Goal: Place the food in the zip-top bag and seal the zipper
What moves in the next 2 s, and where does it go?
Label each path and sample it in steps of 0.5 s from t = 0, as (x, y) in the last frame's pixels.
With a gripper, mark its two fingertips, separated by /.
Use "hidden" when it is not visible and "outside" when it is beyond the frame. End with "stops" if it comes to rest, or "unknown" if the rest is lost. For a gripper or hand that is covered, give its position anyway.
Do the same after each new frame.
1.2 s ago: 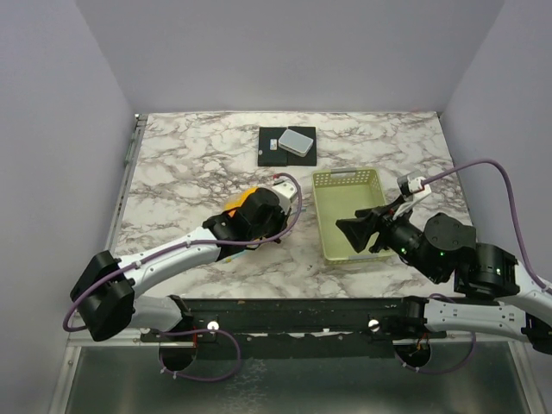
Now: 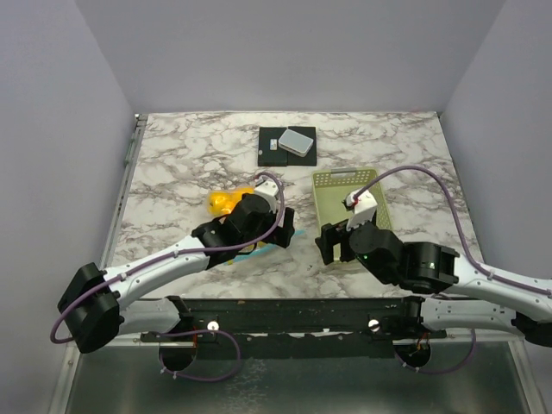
robot's left gripper: (265, 219)/(293, 230) (252, 194)/(283, 204) (210, 185)/(242, 186) (197, 197)/(228, 195) (191, 190)/(223, 190)
robot's right gripper: (317, 237)/(345, 226) (326, 221)/(355, 215) (365, 192)/(393, 198) (369, 196)/(397, 200) (377, 196)/(405, 195)

